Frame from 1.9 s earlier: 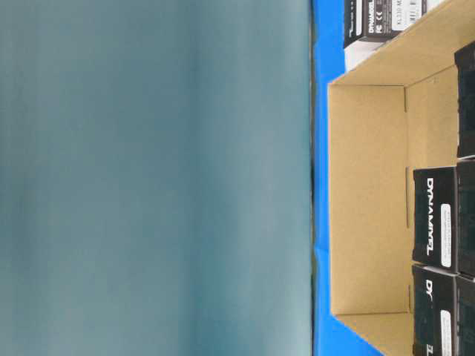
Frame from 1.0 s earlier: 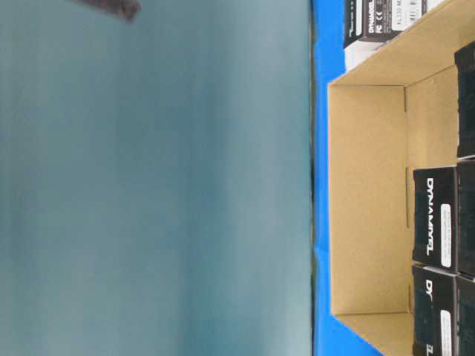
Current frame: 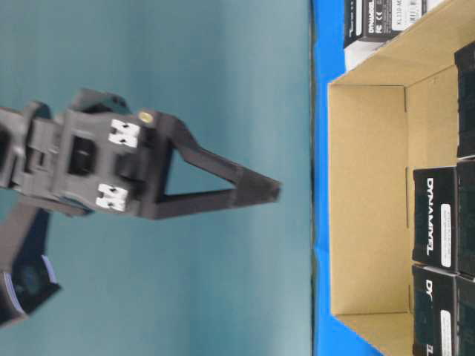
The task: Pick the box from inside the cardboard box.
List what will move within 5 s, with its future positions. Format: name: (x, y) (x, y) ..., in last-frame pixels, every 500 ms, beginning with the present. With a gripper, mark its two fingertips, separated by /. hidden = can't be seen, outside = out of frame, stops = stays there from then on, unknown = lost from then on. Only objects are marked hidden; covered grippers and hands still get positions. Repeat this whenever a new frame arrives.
small black Dynamixel box: (465, 219) (465, 219) (465, 219) (465, 219) (465, 219) (465, 217) (455, 213) (437, 210) (422, 204) (418, 203) (417, 202)
black robot gripper: (279, 191)/(270, 190) (305, 190)/(293, 188) (361, 209)/(344, 205) (447, 231)/(419, 223) (448, 232)/(422, 224) (448, 231)/(427, 225) (437, 227)/(418, 220) (415, 222)/(398, 216) (397, 216)/(382, 211) (308, 209)/(299, 205) (201, 202)/(199, 200)

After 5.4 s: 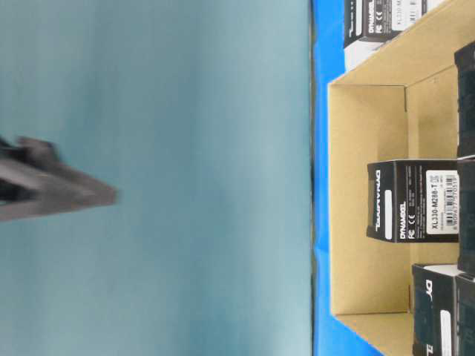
small black Dynamixel box: (416, 201) (416, 201) (416, 201) (416, 201) (416, 201) (416, 201) (416, 201) (416, 201) (339, 191) (206, 138) (148, 41)
black robot gripper: (114, 196)/(117, 195) (117, 196)/(120, 195) (122, 196)/(124, 195) (282, 201)/(268, 198) (368, 193)/(339, 189) (413, 194)/(376, 189) (444, 200)/(400, 194) (451, 203)/(411, 197) (361, 193)/(340, 190) (223, 139)/(215, 142) (162, 41)/(159, 44)

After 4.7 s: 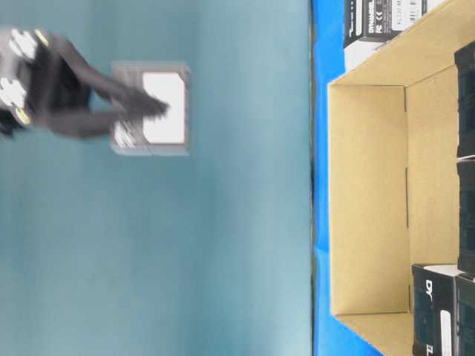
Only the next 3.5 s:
small black Dynamixel box: (151, 108) (146, 0) hidden hidden hidden hidden hidden hidden
black robot gripper: (168, 108)/(165, 114) (159, 0)/(156, 1) outside outside outside outside outside outside

